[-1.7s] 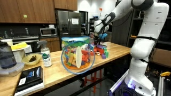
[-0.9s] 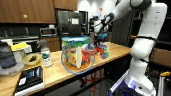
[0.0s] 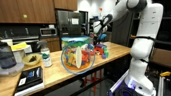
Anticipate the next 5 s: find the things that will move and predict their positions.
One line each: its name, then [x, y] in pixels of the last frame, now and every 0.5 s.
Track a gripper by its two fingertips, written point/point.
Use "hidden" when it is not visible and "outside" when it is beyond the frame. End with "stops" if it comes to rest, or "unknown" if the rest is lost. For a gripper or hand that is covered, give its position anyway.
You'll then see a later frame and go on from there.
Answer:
purple foam block: [99, 46] [98, 45] [98, 45] [98, 45] [95, 43] [90, 40] [85, 40] [82, 41] [81, 38] [80, 33] [78, 30]
small orange-red block: [95, 49] [95, 49] [94, 49] [94, 48] [91, 46] [86, 43] [81, 43] [79, 43] [77, 40] [76, 35] [73, 32]
gripper: [99, 45]/[96, 48] [99, 46]/[95, 48] [98, 46]/[96, 47] [98, 45]/[95, 47] [95, 43]/[92, 45] [89, 40]/[86, 42] [83, 41]/[81, 43] [83, 42]/[80, 43] [82, 38]/[79, 40] [81, 33]/[78, 34] [79, 29]/[75, 30]

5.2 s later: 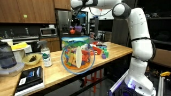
purple foam block: [77, 29] [74, 28] [73, 30] [74, 35] [74, 42] [74, 48] stops
small orange-red block: [72, 31] [70, 31] [69, 33] [71, 39] [72, 46] [73, 52] stops
gripper: [78, 28]/[74, 30] [75, 27]/[71, 29] [74, 30]/[71, 31] [76, 35]/[73, 37] [77, 36]/[74, 38] [77, 36]/[74, 38] [77, 36]/[74, 38] [77, 36]/[74, 38] [77, 36]/[74, 38] [78, 36]/[72, 38] [81, 35]/[75, 37]

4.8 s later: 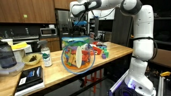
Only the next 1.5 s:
gripper: [79, 36]/[73, 37] [84, 35]/[78, 36] [91, 37]/[84, 38] [94, 38]/[88, 39]

